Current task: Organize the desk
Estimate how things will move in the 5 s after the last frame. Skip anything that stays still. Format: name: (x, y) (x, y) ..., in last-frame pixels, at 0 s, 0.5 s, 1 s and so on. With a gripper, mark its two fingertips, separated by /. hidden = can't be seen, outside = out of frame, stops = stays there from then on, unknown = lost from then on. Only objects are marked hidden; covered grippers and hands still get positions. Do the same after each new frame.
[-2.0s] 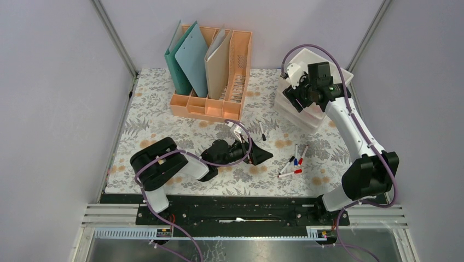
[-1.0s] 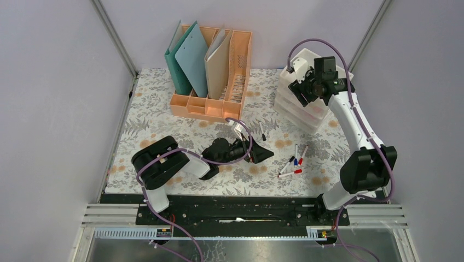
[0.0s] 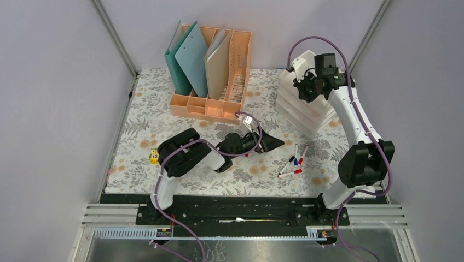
clear plastic drawer: (302, 113) (297, 120) (296, 120) (296, 120) (295, 120) (293, 122) (291, 123) stops
robot's left gripper: (277, 142)/(284, 141) (281, 130)/(289, 126) (282, 126)/(289, 120) (285, 122)/(289, 116) (286, 120)/(289, 114) (283, 123)/(286, 120) (280, 127)/(284, 122) (276, 124)/(280, 119) (266, 132)/(273, 132) (243, 140)/(259, 145) (221, 144)/(237, 147)
robot's right gripper: (302, 96)/(302, 96) (299, 98)/(299, 98) (298, 96)/(298, 96) (299, 97)/(299, 97) (299, 95)/(299, 95) (301, 98)/(301, 98) (304, 96)/(304, 96) (304, 95)/(304, 94) (300, 93)/(307, 88) (299, 89)/(317, 73) (282, 136)/(293, 122)

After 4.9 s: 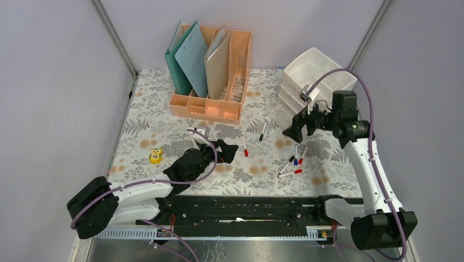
red-capped white marker: (244, 146) (244, 146) hidden hidden hidden (252, 150) (261, 149) (265, 149) (274, 139) (293, 123) (297, 117)
robot's left gripper: (221, 142)/(238, 146) (237, 144)/(251, 144) (241, 148)/(249, 148) (243, 148)/(244, 148) (235, 151)/(235, 151) (250, 152)/(250, 152) (261, 150)/(261, 150) (266, 149)/(266, 149) (261, 148)/(268, 155) (238, 144)/(252, 152) (236, 154)/(248, 162)
robot's right gripper: (283, 131)/(295, 116) (281, 138)/(292, 124) (281, 137)/(292, 124) (281, 138)/(292, 125) (278, 141)/(286, 128) (270, 142)/(276, 133) (266, 138)/(268, 134) (264, 139)/(264, 138) (267, 135)/(267, 135) (289, 117)/(289, 117) (296, 109)/(298, 107)

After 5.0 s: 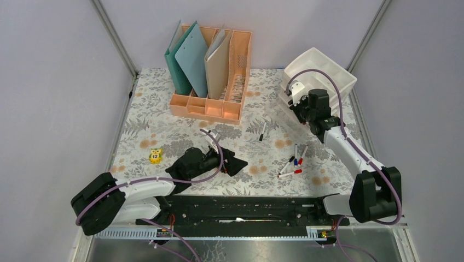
red-capped white marker: (297, 117) (288, 122) stops
black-capped white marker: (286, 165) (286, 165) (286, 165) hidden hidden hidden hidden (253, 154) (259, 148) (265, 145) (269, 146)
robot's left gripper: (235, 153)/(247, 162) (238, 155)/(249, 165) (262, 167)/(273, 175) (276, 164)/(284, 169) (283, 166)/(287, 169) (281, 165)/(282, 165) (261, 164)/(262, 164) (252, 160)/(253, 160) (259, 149)/(259, 150) (266, 147)/(266, 147) (269, 148)/(269, 148)
robot's right gripper: (295, 110)/(299, 107) (287, 117)/(299, 108) (281, 130)/(293, 117) (289, 128)/(302, 118) (291, 125)/(306, 116) (291, 125)/(305, 116) (286, 129)/(299, 119) (277, 136)/(285, 128) (272, 137)/(278, 131) (268, 137)/(271, 133) (267, 137)/(267, 136)

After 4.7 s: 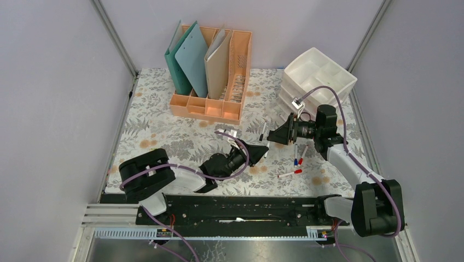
black-capped white marker: (268, 145) (270, 146) (272, 144) hidden hidden hidden (299, 127) hidden hidden hidden hidden
robot's left gripper: (267, 147)/(268, 147) (269, 148)/(269, 149) (256, 146)/(266, 151) (229, 144)/(245, 149) (225, 153)/(239, 158) (224, 153)/(238, 158) (227, 154)/(240, 160) (239, 148)/(253, 155) (251, 138)/(269, 144) (256, 134)/(271, 139) (259, 134)/(266, 137)
robot's right gripper: (267, 138)/(269, 135) (266, 137)/(267, 136) (269, 136)/(270, 134) (282, 123)/(284, 121) (293, 110)/(296, 108) (293, 113)/(297, 110) (291, 113)/(299, 105) (288, 120)/(300, 108) (284, 134)/(295, 122) stops

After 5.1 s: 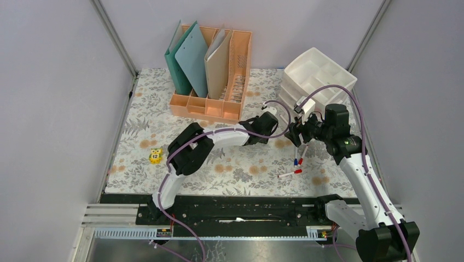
black-capped white marker: hidden hidden hidden (252, 145) (258, 142) (263, 143) (267, 143) (269, 143) (272, 142) (290, 122) (291, 123)
robot's left gripper: (258, 135)/(265, 137) (259, 137)/(260, 137) (249, 146)/(250, 146) (249, 153)/(250, 153) (256, 151)/(257, 151) (261, 152)/(262, 153) (265, 152)/(266, 153) (264, 153)/(267, 155) (243, 150)/(255, 158) (225, 154)/(238, 160) (225, 155)/(238, 162)
robot's right gripper: (285, 134)/(296, 123) (285, 134)/(296, 123) (279, 138)/(288, 126) (270, 145)/(274, 136) (267, 145)/(270, 137) (264, 145)/(266, 139) (264, 142)/(265, 140) (264, 142)/(264, 142) (268, 138)/(268, 138) (286, 116)/(286, 116) (285, 120)/(285, 120)

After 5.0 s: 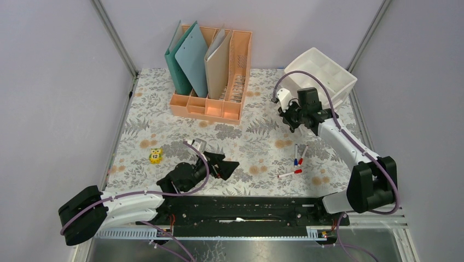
black-capped white marker: (291, 124) (289, 126) (289, 122) (294, 114) (289, 121) (291, 122) stops
robot's right gripper: (285, 120)/(285, 120) (284, 123)/(284, 123) (284, 120)/(284, 120) (283, 107)/(283, 107) (283, 118)/(284, 118) (287, 117)/(287, 117) (289, 120)/(289, 120) stops

